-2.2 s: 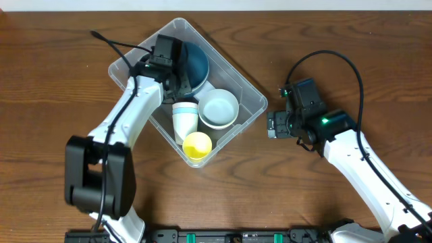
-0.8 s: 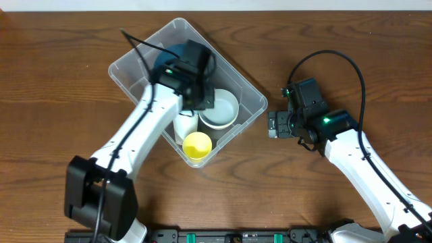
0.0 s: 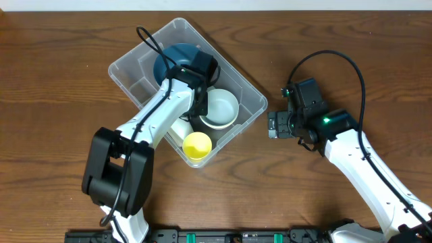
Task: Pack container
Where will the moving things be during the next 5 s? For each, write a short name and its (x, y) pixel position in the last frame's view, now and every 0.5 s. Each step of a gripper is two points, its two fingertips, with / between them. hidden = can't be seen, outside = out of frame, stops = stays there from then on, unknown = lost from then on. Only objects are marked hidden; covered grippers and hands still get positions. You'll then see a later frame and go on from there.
clear plastic bin: (188, 92) (188, 92) (188, 92) (188, 92) (207, 84) (216, 80) stops
stack of white cups: (178, 124) (176, 123) (176, 123) (176, 123) (184, 107) (190, 99) stops
large dark blue bowl: (182, 70) (182, 70) (182, 70) (182, 70) (209, 62) (224, 59) stops
small pale blue bowl: (218, 109) (218, 109) (218, 109) (218, 109) (226, 110) (229, 111) stops
yellow cup: (197, 146) (197, 146) (197, 146) (197, 146) (189, 134) (186, 128) stops
robot's left gripper: (186, 110)/(187, 110) (143, 72)/(143, 72) (78, 92)/(79, 92) (115, 86)/(116, 86) (153, 56)/(154, 55) (165, 50)/(166, 50) (128, 56)/(145, 39) stops
robot's right gripper: (271, 121)/(302, 119) (284, 113)/(318, 113) (306, 103)/(340, 111) (352, 98)/(384, 116) (348, 99)/(378, 117) (321, 93)/(352, 98) (297, 71)/(329, 64) (296, 77)/(328, 71) (296, 78)/(327, 72) (320, 75)/(360, 71) (322, 121)/(366, 115)

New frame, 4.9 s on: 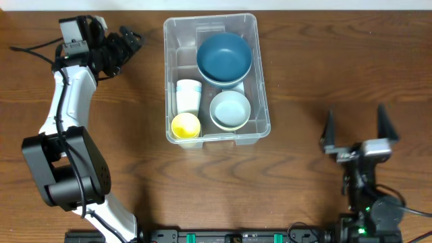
robot's left gripper: (124, 57)/(143, 38) (124, 57)/(143, 38) (124, 57)/(143, 38) (124, 57)/(143, 38) (124, 57)/(143, 38) (122, 59)/(141, 40) (90, 106)/(132, 102) (99, 190)/(144, 196) (117, 132)/(156, 137) (125, 132)/(162, 138) (128, 133)/(164, 141)
robot's right gripper: (327, 114)/(374, 109) (313, 133)/(352, 128) (310, 139)/(347, 134) stops

